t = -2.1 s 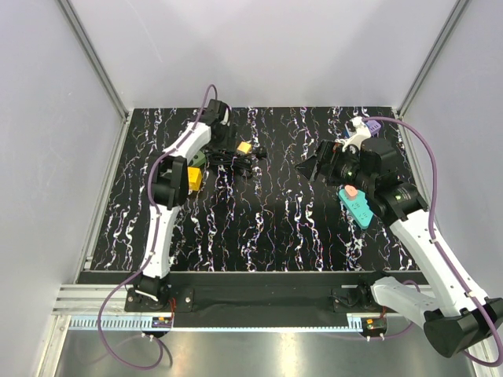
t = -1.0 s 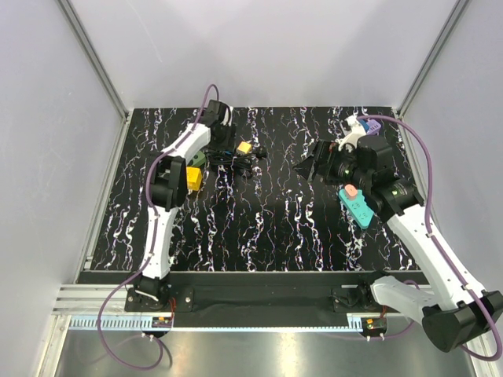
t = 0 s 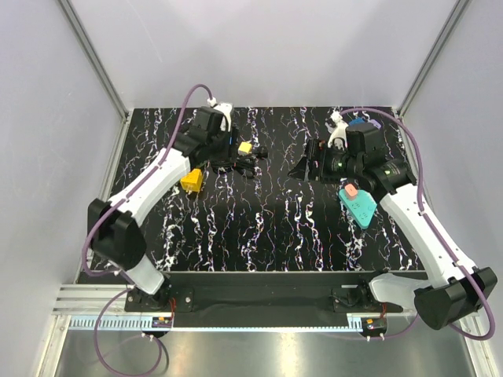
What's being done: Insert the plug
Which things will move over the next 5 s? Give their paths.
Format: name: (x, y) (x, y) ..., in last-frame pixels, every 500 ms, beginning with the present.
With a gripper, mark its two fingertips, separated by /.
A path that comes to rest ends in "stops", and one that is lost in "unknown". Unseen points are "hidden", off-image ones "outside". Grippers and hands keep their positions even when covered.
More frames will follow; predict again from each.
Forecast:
blue square plug adapter: (230, 145) (230, 145) (230, 145) (230, 145) (229, 148) (244, 145) (264, 149) (269, 151) (271, 151) (267, 148) (264, 151)
robot's left gripper: (219, 151)/(236, 154) (216, 126)/(235, 127) (221, 145)/(239, 144) (223, 146)/(237, 146) (222, 151)/(235, 150) (239, 139)/(253, 138) (257, 156)/(271, 155) (261, 155)/(275, 155) (257, 158)/(272, 158) (250, 156)/(258, 159) (257, 158)/(258, 158)
robot's right gripper: (289, 175)/(309, 176) (287, 171)/(306, 173) (284, 170)/(303, 171) (285, 170)/(304, 170) (285, 169)/(305, 170) (287, 141)/(302, 150) (272, 138)/(285, 147) (273, 145)/(282, 151) (273, 149)/(274, 149) (272, 143)/(273, 143) (271, 145)/(271, 145)

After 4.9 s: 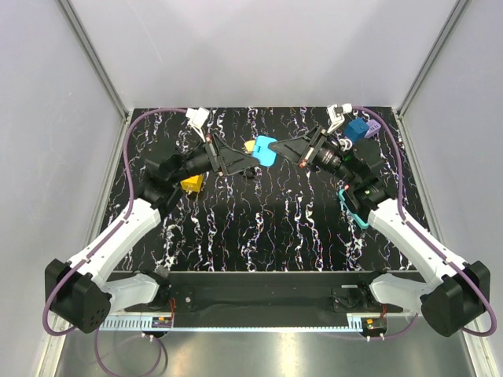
blue square plug adapter: (264, 151) (265, 151) (265, 152) (267, 152) (268, 152) (269, 153) (269, 153) (269, 154) (270, 156) (330, 178) (363, 220)
robot's left gripper: (256, 159)/(258, 160) (256, 157)/(257, 157) (257, 158)/(258, 159) (261, 160)/(261, 160) (261, 159)/(261, 159) (261, 159)/(261, 159) (260, 160)/(261, 160) (260, 160)/(261, 160) (256, 165)/(262, 165) (224, 175)/(242, 181) (212, 199)/(232, 208)
robot's right gripper: (271, 145)/(271, 145) (270, 144)/(271, 146) (263, 146)/(265, 148) (260, 147)/(260, 148) (259, 149)/(260, 150) (260, 151)/(260, 152) (261, 151)/(261, 151) (261, 149)/(262, 150) (261, 153)/(262, 153) (325, 169)/(330, 168) (358, 227)/(361, 224)

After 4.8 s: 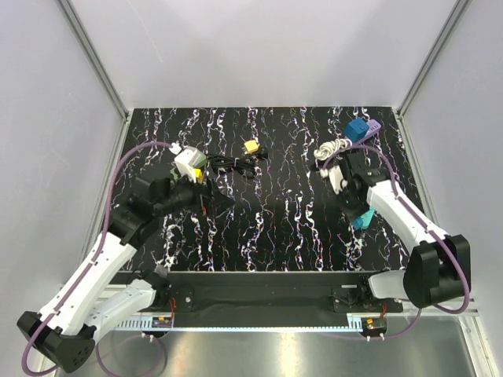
blue square plug adapter: (358, 221) (372, 218) (374, 209) (372, 211) (371, 212) (370, 212) (370, 213) (369, 213) (367, 210) stops
robot's left gripper: (215, 192)/(235, 201) (205, 198)/(227, 208) (205, 198)/(226, 207) (204, 198)/(226, 207) (204, 198)/(226, 208) (205, 198)/(227, 208) (204, 198)/(227, 208) (201, 197)/(224, 207) stops
robot's right gripper: (350, 220)/(354, 218) (367, 217)/(371, 215) (369, 208)/(372, 205) (367, 210)/(370, 207) (366, 211)/(370, 208) (365, 212)/(368, 210) (365, 213)/(369, 211) (363, 213)/(366, 210) (360, 211)/(364, 209) (360, 211)/(368, 207) (362, 192)/(389, 180)

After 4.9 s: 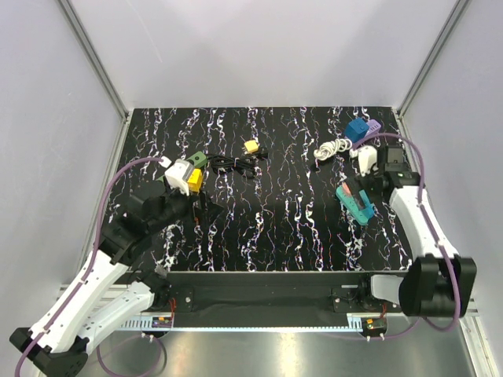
small yellow-orange plug: (251, 146) (251, 146) (251, 146) (251, 146) hidden hidden (246, 146) (235, 188) (233, 187) (232, 184) (229, 172)
robot's left gripper: (199, 198)/(223, 207) (197, 185)/(221, 191) (199, 181)/(226, 183) (193, 181)/(221, 183) (188, 181)/(216, 183) (189, 182)/(216, 183) (191, 174)/(214, 171) (217, 180)/(231, 176) (230, 190)/(235, 188) (232, 185)/(236, 184) (230, 170)/(232, 170)
robot's right gripper: (360, 203)/(385, 191) (360, 139)/(390, 144) (295, 135)/(317, 140) (254, 135)/(271, 132) (248, 151)/(261, 146) (250, 150)/(259, 146) (248, 145)/(256, 139) (238, 196)/(241, 186) (233, 197)/(235, 185) (232, 204)/(239, 183) (221, 195)/(226, 188)

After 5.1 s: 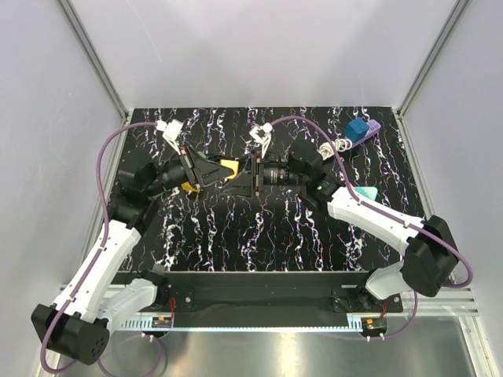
small yellow-orange plug: (229, 169) (228, 171) (229, 182) (232, 194) (233, 199) (232, 202) (223, 190) (186, 165) (166, 159) (159, 167) (157, 175)
robot's left gripper: (230, 168)/(232, 169) (230, 168)/(233, 169) (231, 173)/(237, 175) (232, 192)/(237, 195) (232, 199)/(236, 201) (234, 200)/(235, 200) (228, 192)/(231, 193) (181, 164)/(187, 163) (152, 155)/(158, 155) (156, 167)/(160, 170) (156, 174)/(160, 177)
robot's right gripper: (220, 191)/(223, 186) (220, 188)/(222, 185) (224, 200)/(224, 197) (229, 214)/(229, 210) (232, 219)/(232, 216) (232, 222)/(232, 219) (236, 215)/(241, 205) (256, 200)/(268, 188) (257, 203)/(272, 191) stops

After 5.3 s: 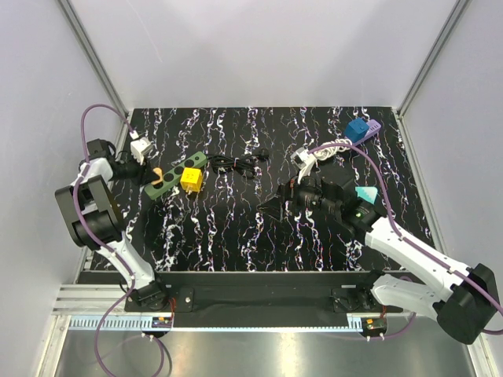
small yellow-orange plug: (156, 175) (156, 173) (161, 159) (178, 133) (224, 129) (242, 146) (244, 153) (245, 155) (250, 170) (243, 172) (208, 150)
robot's left gripper: (155, 172)/(159, 176) (155, 170)/(159, 174) (155, 170)/(158, 174) (183, 120)/(187, 124) (220, 123)/(222, 124) (241, 141)/(242, 141) (241, 147)/(242, 147) (245, 153)/(246, 153) (247, 170)/(248, 171) (247, 177)/(249, 178) (205, 148)/(210, 151)
robot's right gripper: (258, 206)/(274, 194) (258, 207)/(273, 195) (257, 207)/(273, 195) (263, 190)/(284, 180) (252, 167)/(273, 143) (234, 179)/(252, 145) (230, 172)/(250, 140) (237, 161)/(246, 147) (243, 178)/(251, 162) (242, 185)/(249, 169) (265, 213)/(281, 181)

